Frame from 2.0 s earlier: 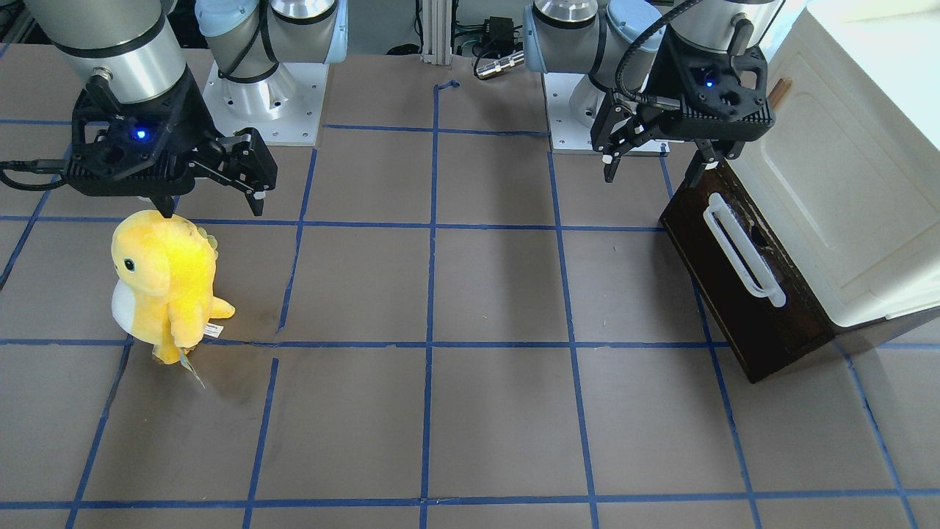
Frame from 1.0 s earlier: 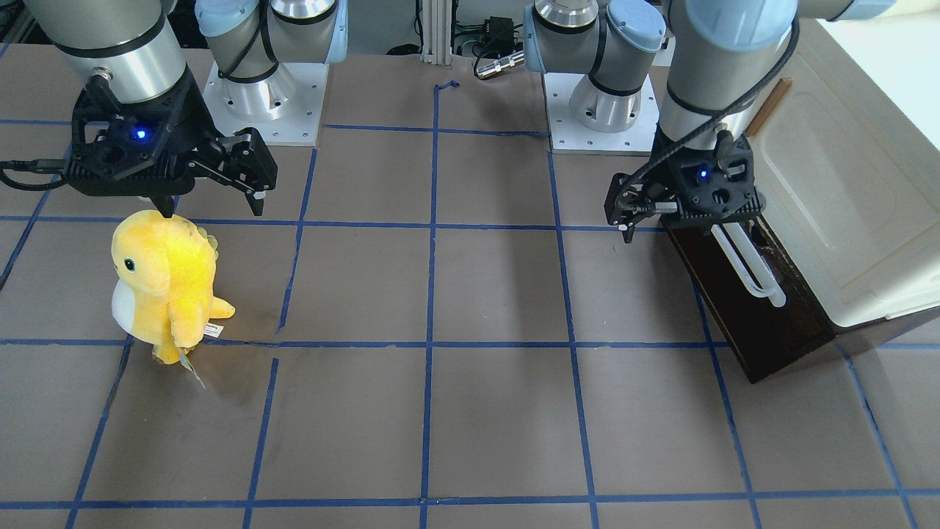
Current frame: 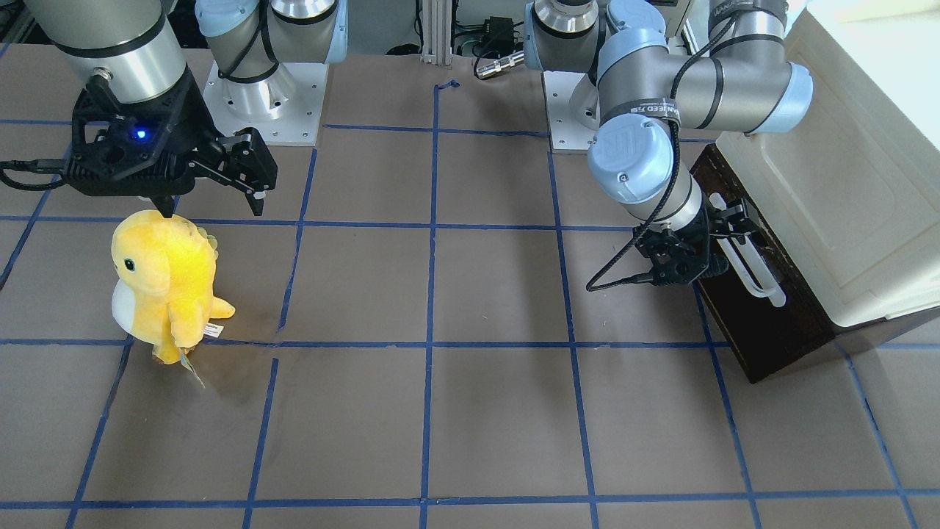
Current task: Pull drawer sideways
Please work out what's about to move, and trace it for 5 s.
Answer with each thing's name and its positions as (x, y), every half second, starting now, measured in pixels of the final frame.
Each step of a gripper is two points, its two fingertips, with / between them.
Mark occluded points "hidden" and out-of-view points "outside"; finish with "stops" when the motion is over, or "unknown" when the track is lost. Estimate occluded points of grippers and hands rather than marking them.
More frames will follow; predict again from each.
robot's left gripper: (739, 238)/(677, 253) (749, 242)/(692, 253) (749, 249)/(696, 257) (758, 255)/(707, 262) (761, 259)/(713, 266) (762, 260)/(714, 268) (766, 261)/(721, 270) (763, 261)/(723, 270) (760, 262)/(728, 269) (756, 263)/(732, 268) (752, 263)/(733, 267)

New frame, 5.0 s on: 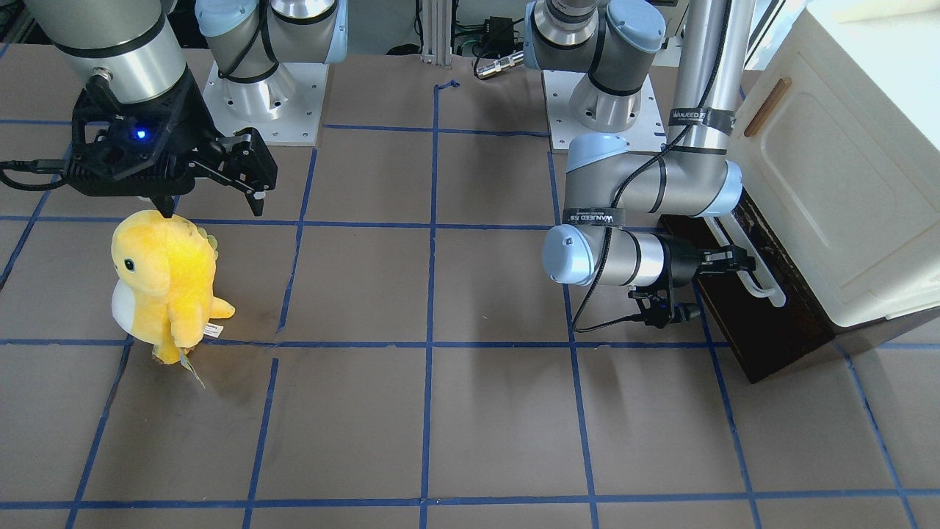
robot's left gripper: (752, 263)/(733, 267) (750, 263)/(734, 267) (752, 261)/(735, 265) (750, 258)/(734, 262) (751, 257)/(735, 261) (750, 257)/(735, 261) (750, 258)/(736, 261) (749, 261)/(736, 264) (746, 264)/(732, 267) (727, 264)/(714, 266) (709, 266)/(696, 268)

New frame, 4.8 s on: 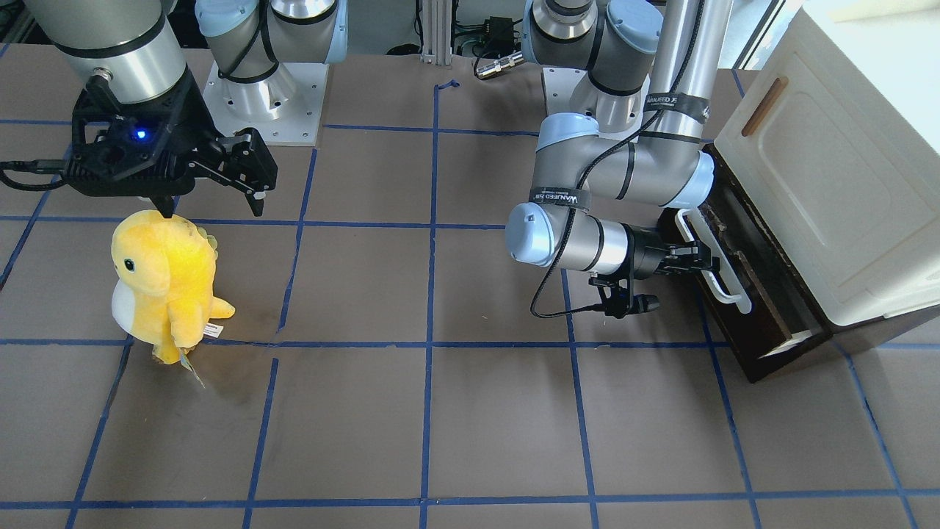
robot's left gripper: (717, 265)/(704, 267) (705, 267)/(692, 269) (701, 269)/(688, 271) (693, 271)/(680, 273) (691, 271)/(678, 273) (689, 271)/(676, 273) (690, 271)/(674, 273) (686, 271)/(669, 274) (669, 271)/(647, 274) (621, 261)/(586, 264) (622, 225)/(554, 226)

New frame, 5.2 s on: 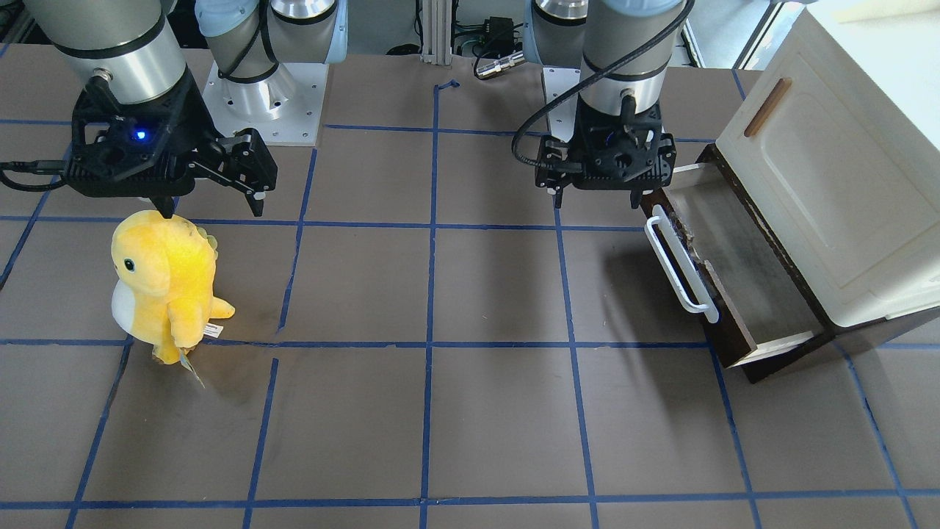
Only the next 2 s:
robot's left gripper: (629, 205)/(560, 205) (642, 172)/(572, 170) (652, 169)/(581, 165) (673, 174)/(601, 168) (682, 171)/(610, 167)

